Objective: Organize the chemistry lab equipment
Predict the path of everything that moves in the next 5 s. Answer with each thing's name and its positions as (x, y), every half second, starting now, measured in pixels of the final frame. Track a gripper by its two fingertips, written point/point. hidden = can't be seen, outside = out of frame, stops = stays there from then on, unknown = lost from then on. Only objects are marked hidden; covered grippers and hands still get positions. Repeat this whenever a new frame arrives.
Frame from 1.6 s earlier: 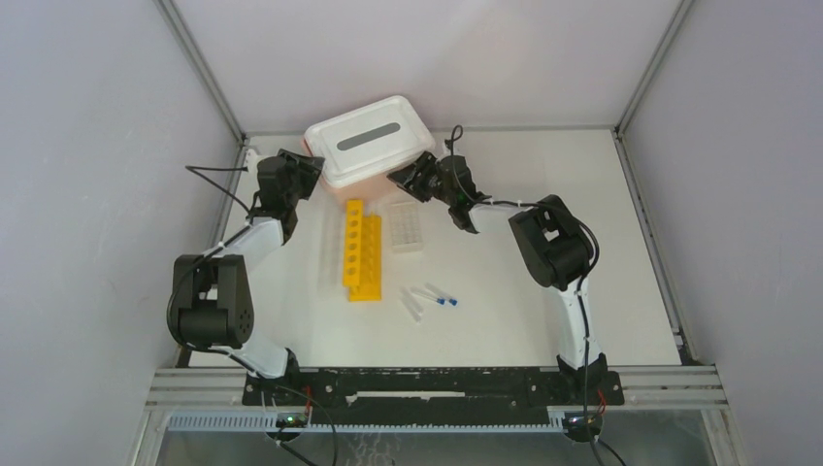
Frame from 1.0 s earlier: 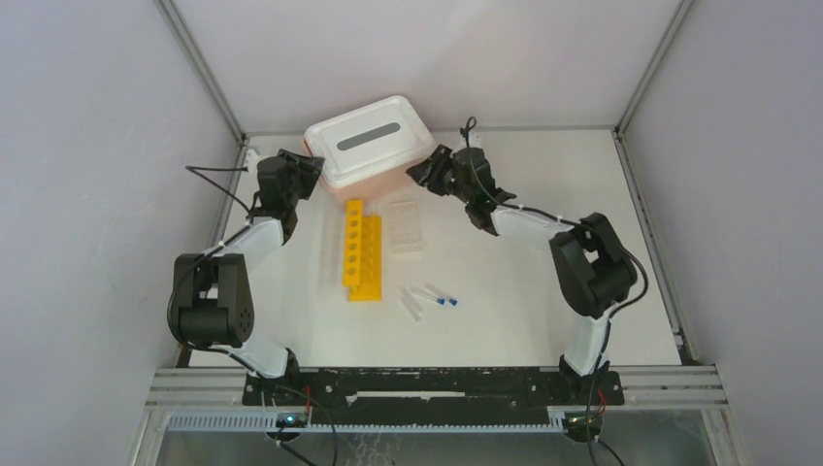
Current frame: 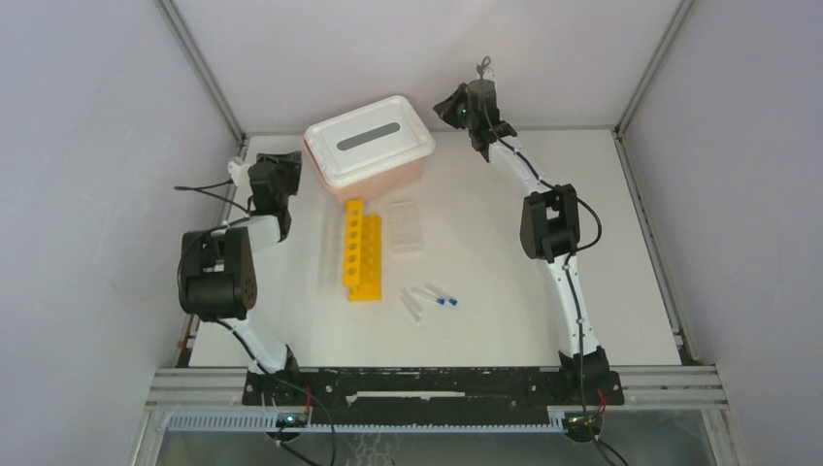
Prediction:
pink bin with white lid: (370, 149) (371, 149) (371, 148) (373, 148) (377, 151) (382, 153) (390, 157) (399, 160) stops
robot's left gripper: (294, 167)/(296, 152) (298, 165)/(293, 150) (307, 168)/(299, 154) (313, 160)/(304, 146) (319, 155)/(310, 140) (327, 149)/(320, 134) (339, 151)/(333, 135) (349, 154)/(343, 139) (350, 154)/(347, 138) (342, 154)/(344, 138) (331, 154)/(335, 138)
robot's right gripper: (438, 108)/(438, 108) (434, 117)/(434, 117) (423, 131)/(423, 131) (418, 131)/(418, 131) (420, 143)/(420, 143) (427, 137)/(427, 137) (440, 147)/(440, 147) (451, 155)/(451, 155) (461, 155)/(461, 155) (468, 152)/(468, 152) (459, 134)/(459, 134)

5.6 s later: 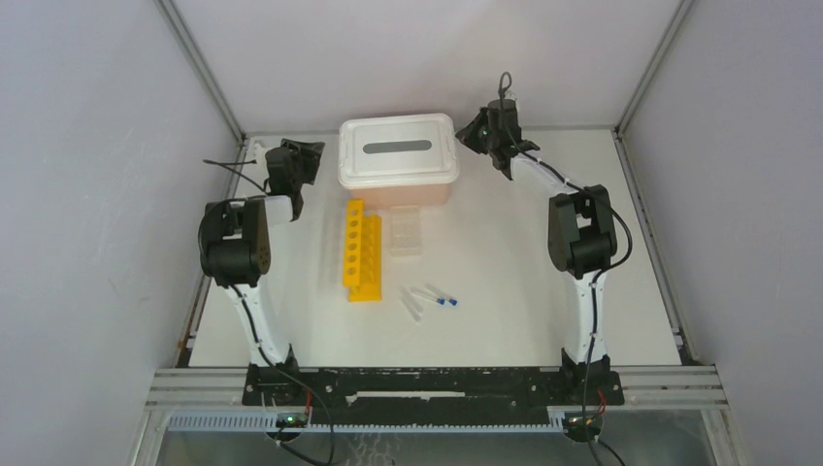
robot's left gripper: (318, 159)/(322, 143) (318, 162)/(323, 147) (313, 147)/(320, 130) (328, 141)/(335, 129) (339, 150)/(345, 140) (339, 152)/(346, 141) (330, 143)/(338, 129) (340, 149)/(363, 137) (365, 205)/(395, 203) (363, 215)/(394, 211) (359, 219)/(389, 212)
robot's right gripper: (456, 135)/(456, 135) (451, 137)/(451, 137) (462, 142)/(473, 149) (455, 136)/(466, 143) (441, 124)/(453, 131) (437, 136)/(449, 143) (453, 125)/(469, 127) (447, 189)/(462, 185) (451, 257)/(477, 246) (447, 282)/(465, 272) (447, 300)/(463, 291)

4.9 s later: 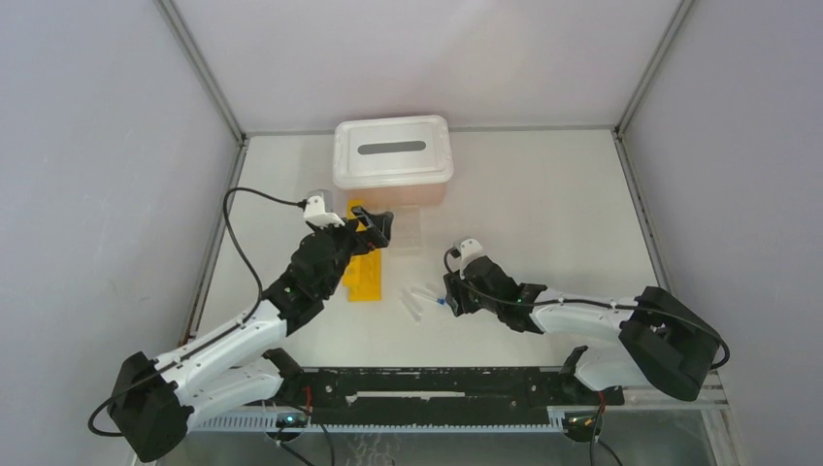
blue-capped test tube: (441, 293) (441, 293) (440, 294) (443, 295) (440, 282) (425, 261) (413, 249) (408, 246) stops
robot's left gripper: (359, 218)/(389, 212) (357, 222)/(386, 215) (355, 225)/(383, 217) (353, 224)/(381, 215) (357, 225)/(385, 217) (384, 241)/(408, 233) (398, 237)/(411, 221) (391, 238)/(410, 227) (378, 228)/(406, 230) (390, 234)/(412, 224) (398, 243)/(405, 224)
robot's right gripper: (447, 299)/(464, 290) (445, 303)/(458, 295) (445, 301)/(452, 297) (450, 307)/(453, 305) (451, 300)/(453, 299) (434, 257)/(435, 256) (422, 254)/(424, 253) (417, 250)/(419, 250) stops

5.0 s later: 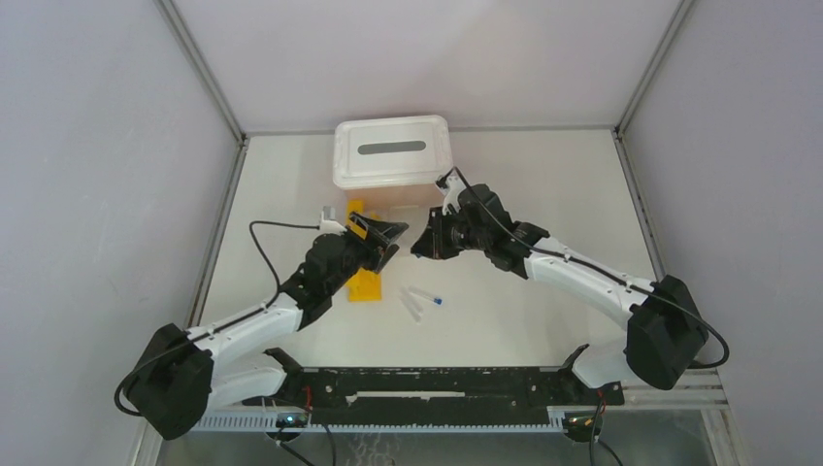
robot's left gripper: (397, 243)/(405, 224) (407, 234)/(409, 225) (409, 233)/(410, 230) (410, 231)/(410, 229) (403, 222)/(403, 220) (403, 224)/(402, 221) stops

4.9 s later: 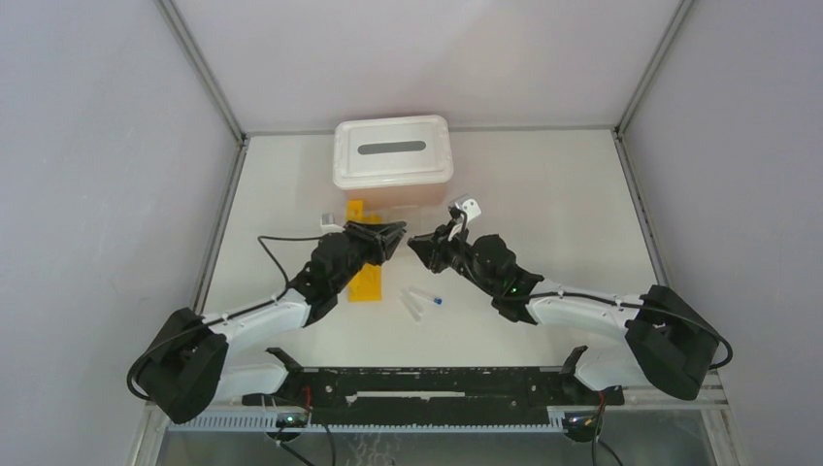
blue-capped test tube: (400, 237) (397, 232) (407, 215) hidden (419, 234) stops
robot's left gripper: (404, 228)/(404, 223) (396, 236)/(399, 215) (358, 230)/(370, 211) (345, 231)/(359, 213) (340, 229)/(352, 211) (338, 232)/(351, 214) stops
robot's right gripper: (410, 241)/(412, 239) (406, 232)/(408, 231) (410, 206)/(413, 205) (416, 219)/(418, 219) (423, 232)/(425, 232) (417, 235)/(419, 234) (418, 235)/(419, 234) (420, 233)/(422, 232) (421, 234)/(423, 233) (417, 234)/(420, 233) (411, 235)/(423, 229)

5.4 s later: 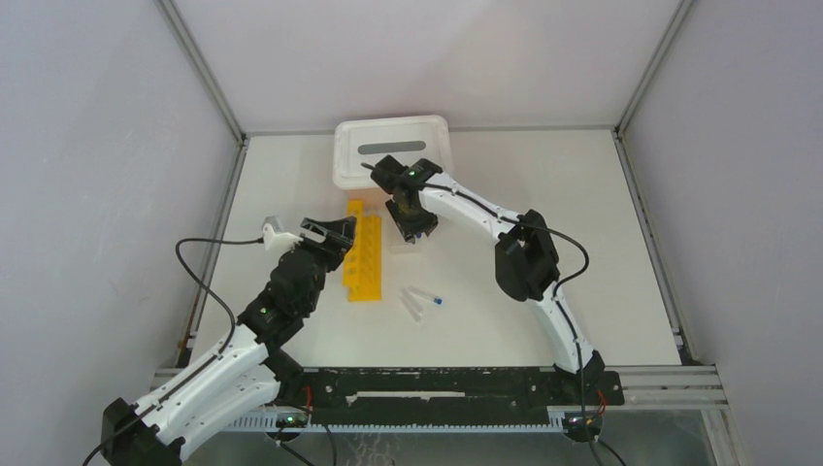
blue-capped test tube: (426, 295) (426, 295) (426, 295) (426, 295) (426, 295) (426, 294) (428, 293) (415, 278) (405, 269) stops
robot's left gripper: (338, 235)/(351, 217) (336, 235)/(349, 217) (336, 241)/(352, 223) (336, 243)/(354, 225) (338, 243)/(356, 225) (339, 241)/(355, 222) (341, 243)/(355, 223) (353, 245)/(366, 225) (384, 251)/(392, 238) (396, 259)/(400, 252) (401, 259)/(403, 255)
robot's right gripper: (415, 240)/(427, 234) (419, 234)/(431, 228) (424, 295)/(436, 285) (426, 297)/(437, 287) (427, 298)/(438, 288) (429, 299)/(435, 294) (433, 300)/(435, 299) (420, 284)/(421, 283) (399, 267)/(401, 266) (406, 267)/(407, 266) (409, 271)/(410, 270)

